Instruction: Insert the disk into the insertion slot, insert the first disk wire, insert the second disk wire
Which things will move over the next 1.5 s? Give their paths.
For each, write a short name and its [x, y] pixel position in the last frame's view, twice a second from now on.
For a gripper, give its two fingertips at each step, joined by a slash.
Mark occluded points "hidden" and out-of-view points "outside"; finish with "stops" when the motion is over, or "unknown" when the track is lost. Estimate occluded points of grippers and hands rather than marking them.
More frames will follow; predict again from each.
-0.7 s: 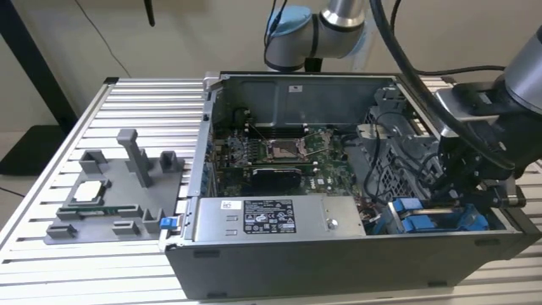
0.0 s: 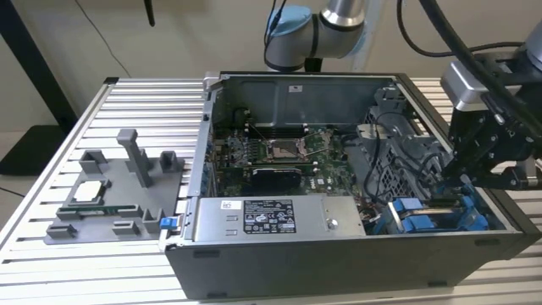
gripper: [444, 148]/[475, 205] [449, 140]/[481, 198] [456, 128]/[491, 187] [461, 121]/[498, 179]

